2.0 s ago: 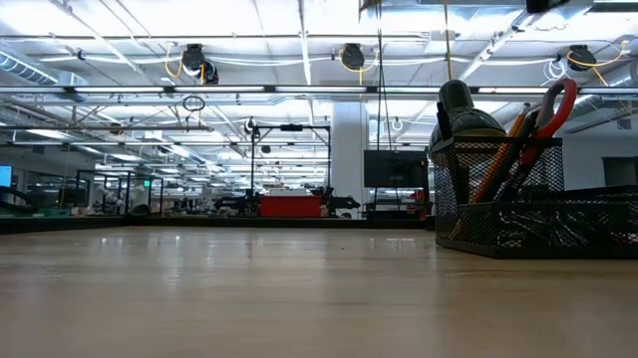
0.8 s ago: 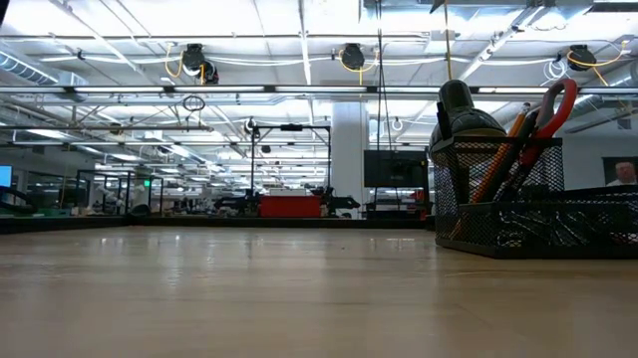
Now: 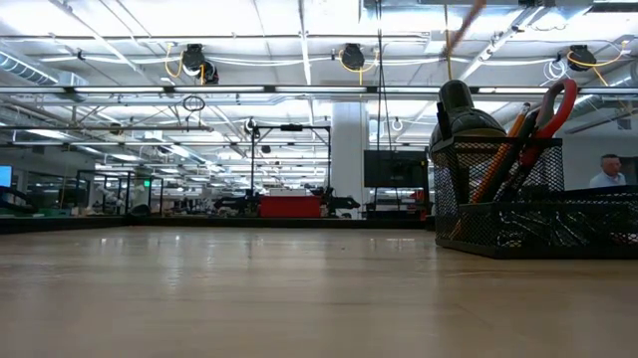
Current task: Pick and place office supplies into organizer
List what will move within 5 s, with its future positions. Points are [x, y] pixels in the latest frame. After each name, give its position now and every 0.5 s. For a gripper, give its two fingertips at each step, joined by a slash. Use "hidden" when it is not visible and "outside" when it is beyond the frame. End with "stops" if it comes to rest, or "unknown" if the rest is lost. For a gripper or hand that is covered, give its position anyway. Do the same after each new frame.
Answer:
orange pencil: [480, 4] [484, 19] [490, 75] [486, 119] [482, 142] [497, 149] [511, 153] [521, 154] [521, 154] [521, 154] [511, 156]
robot's left gripper: outside outside outside outside outside outside outside outside [580, 89]/[626, 72] [540, 157]/[551, 161] [514, 178]/[531, 200]
robot's right gripper: outside outside [483, 11]/[482, 12] [467, 69]/[467, 69] [470, 110]/[470, 111] [474, 121]/[474, 123] [473, 113]/[473, 115] [477, 19]/[471, 38] outside outside outside

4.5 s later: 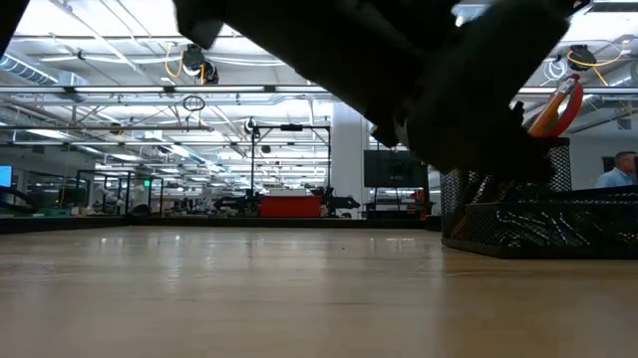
orange pencil: [521, 154] [511, 156] [501, 158] [487, 158] [464, 156] [467, 162] stops
black mesh desk organizer: [547, 205] [542, 204] [537, 204] [530, 202] [519, 198] [519, 204] stops
robot's left gripper: [540, 157]/[551, 161] [514, 178]/[531, 200] [484, 203]/[493, 218] [451, 223]/[458, 238] [430, 235]/[433, 253] [462, 197]/[466, 214] [450, 84]/[457, 97] [400, 121]/[407, 126] [396, 105]/[403, 111] [397, 87]/[405, 92] [399, 82]/[408, 85]
robot's right gripper: outside outside outside outside outside/[520, 1] [533, 2]/[521, 13] [534, 12]/[522, 22] [539, 22]/[530, 31] [609, 112]/[609, 112] [618, 159]/[618, 159] [627, 192]/[627, 192]

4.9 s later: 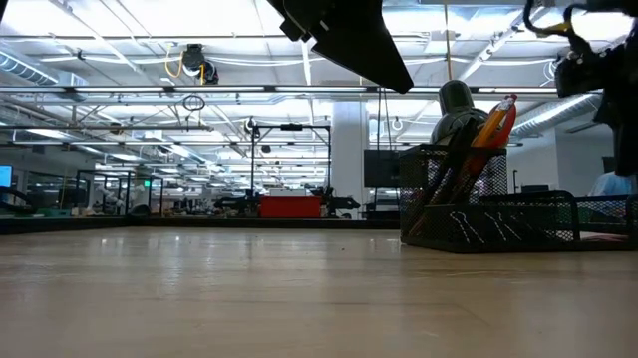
orange pencil: [467, 163] [456, 163] [445, 163] [434, 163] [422, 163] [412, 163] [385, 163] [358, 163] [330, 163] [317, 162] [309, 162]
black mesh desk organizer: [519, 204] [511, 204] [503, 205] [493, 205] [483, 205] [472, 205] [441, 205] [410, 205] [377, 205] [362, 205] [352, 205]
robot's left gripper: [398, 82]/[407, 85] [399, 79]/[408, 82] [397, 80]/[406, 84] [397, 81]/[406, 84] [393, 85]/[401, 89] [391, 85]/[399, 89] [389, 86]/[396, 89] [388, 86]/[396, 90] [388, 86]/[396, 90] [378, 95]/[385, 99] [355, 44]/[361, 38]
robot's right gripper: [628, 182]/[628, 182] [636, 233]/[636, 233] [625, 245]/[625, 245] [623, 262]/[623, 262] [608, 259]/[608, 259] [584, 254]/[584, 254] [537, 238]/[537, 238] [501, 243]/[501, 243] [463, 241]/[463, 241] [448, 232]/[448, 232] [447, 211]/[447, 211]

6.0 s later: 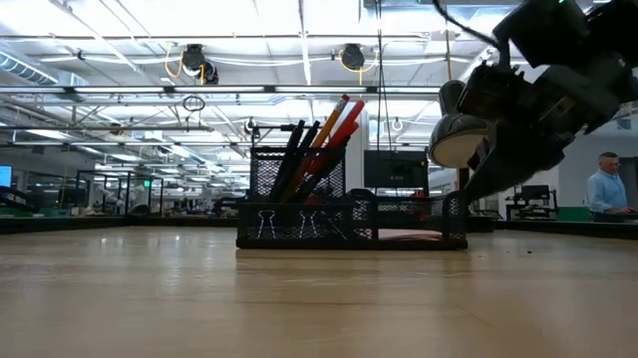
robot's left gripper: outside outside outside outside outside [179, 61]/[179, 61] [173, 35]/[173, 35] [158, 35]/[158, 35] [164, 56]/[164, 56] [162, 82]/[162, 82] [168, 114]/[167, 114]
robot's right gripper: [459, 213]/[459, 213] [464, 105]/[464, 105] [486, 66]/[486, 66] [486, 70]/[486, 70] [483, 79]/[483, 79] [483, 95]/[483, 95] [493, 75]/[493, 75] [515, 53]/[515, 53] [509, 73]/[509, 73] [508, 95]/[508, 95] [510, 97]/[510, 97]

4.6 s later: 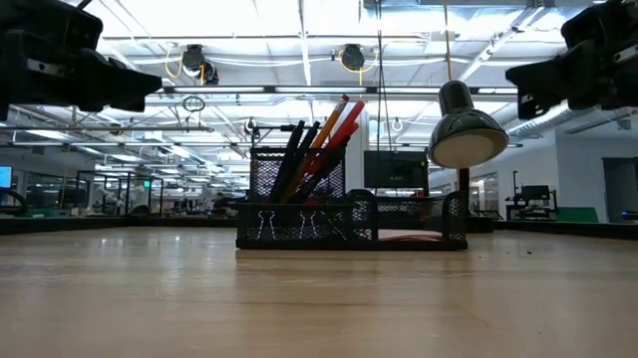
robot's left gripper: [162, 82]/[162, 82] [169, 118]/[167, 117] stops

